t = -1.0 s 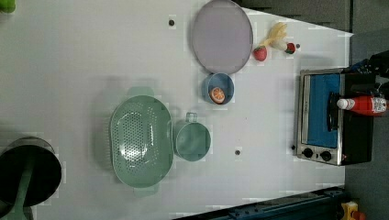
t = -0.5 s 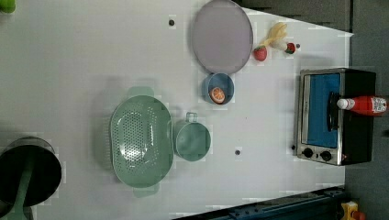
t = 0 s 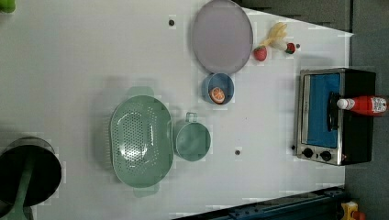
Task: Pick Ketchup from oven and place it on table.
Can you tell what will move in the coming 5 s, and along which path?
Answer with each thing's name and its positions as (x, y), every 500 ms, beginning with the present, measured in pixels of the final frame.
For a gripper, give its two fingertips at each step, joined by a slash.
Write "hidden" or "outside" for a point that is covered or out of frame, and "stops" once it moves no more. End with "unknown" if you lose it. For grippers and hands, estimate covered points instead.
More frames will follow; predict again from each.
red ketchup bottle: (366, 105) (366, 105) (366, 105) (366, 105) (367, 105) (374, 106) (385, 107) hidden hidden (277, 111) (270, 115)
black robot gripper: outside outside (383, 90)/(383, 116) (377, 91)/(377, 116) (371, 93)/(372, 116) outside outside outside outside (264, 105)/(286, 119) (257, 108)/(277, 123)

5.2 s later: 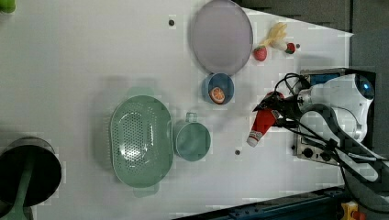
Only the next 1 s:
red ketchup bottle: (266, 118) (256, 128) (260, 143)
black robot gripper: (253, 111)/(272, 126) (274, 90)/(291, 111) (314, 66)/(331, 92)

